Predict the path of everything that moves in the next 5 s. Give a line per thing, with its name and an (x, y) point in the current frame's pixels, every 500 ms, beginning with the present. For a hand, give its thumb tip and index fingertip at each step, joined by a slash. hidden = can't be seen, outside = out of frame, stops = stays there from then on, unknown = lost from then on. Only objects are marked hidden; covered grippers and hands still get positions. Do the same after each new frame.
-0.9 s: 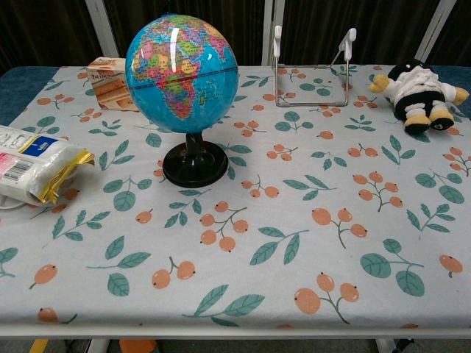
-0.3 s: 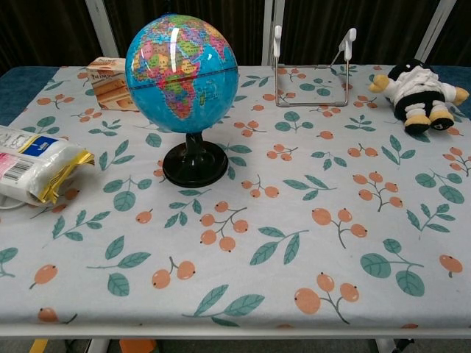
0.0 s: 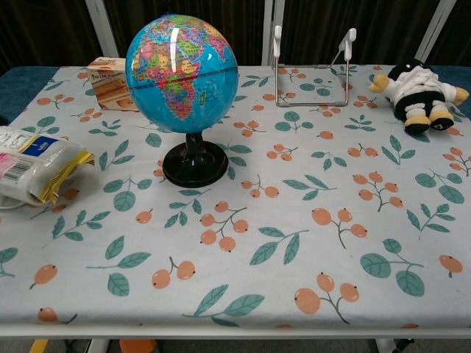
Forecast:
left robot hand: (7, 121)/(0, 15) (119, 128)/(177, 12) (132, 140)/(195, 28) (91, 127)/(144, 15) (98, 114)/(147, 2) (130, 129)/(188, 18) (83, 123)/(132, 8) (92, 121)/(142, 3) (138, 129)/(197, 16) (110, 131)/(166, 16) (11, 113)/(44, 4)

